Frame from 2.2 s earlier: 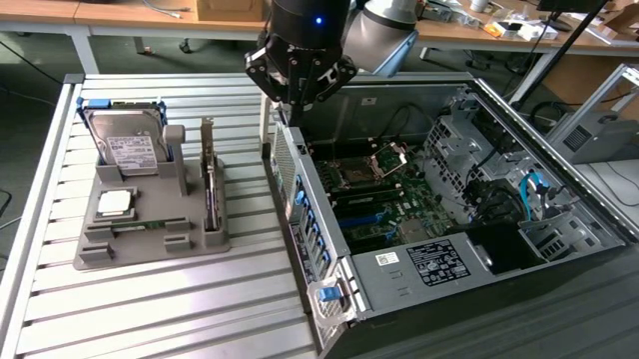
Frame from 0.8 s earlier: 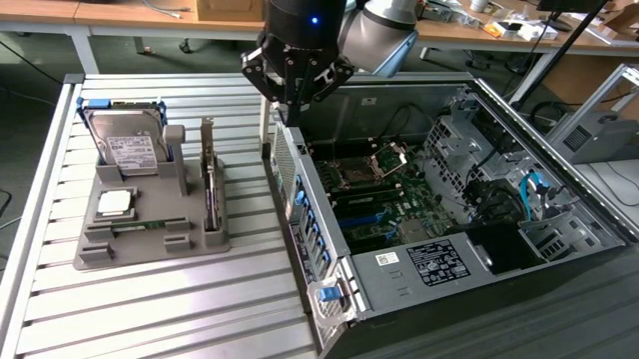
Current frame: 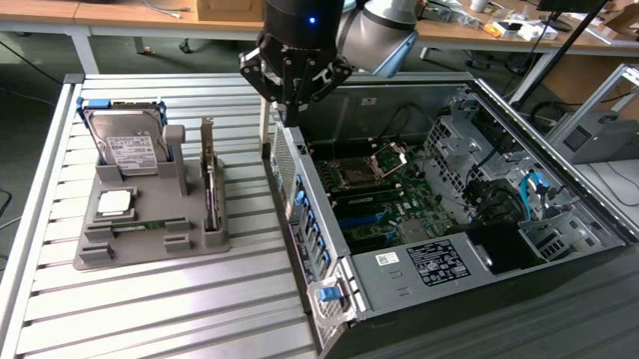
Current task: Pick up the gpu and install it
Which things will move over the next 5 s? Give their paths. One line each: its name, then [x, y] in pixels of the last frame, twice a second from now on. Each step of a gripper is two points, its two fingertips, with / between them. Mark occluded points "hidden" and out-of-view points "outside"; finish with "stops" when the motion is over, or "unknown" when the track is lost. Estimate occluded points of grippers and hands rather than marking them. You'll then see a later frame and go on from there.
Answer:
gripper: [290, 123]/[287, 123] [289, 123]/[286, 123] [287, 123]/[284, 123] [284, 123]/[282, 123] [283, 123]/[280, 123] [281, 123]/[278, 123] [279, 123]/[277, 123] [278, 123]/[275, 123] stops

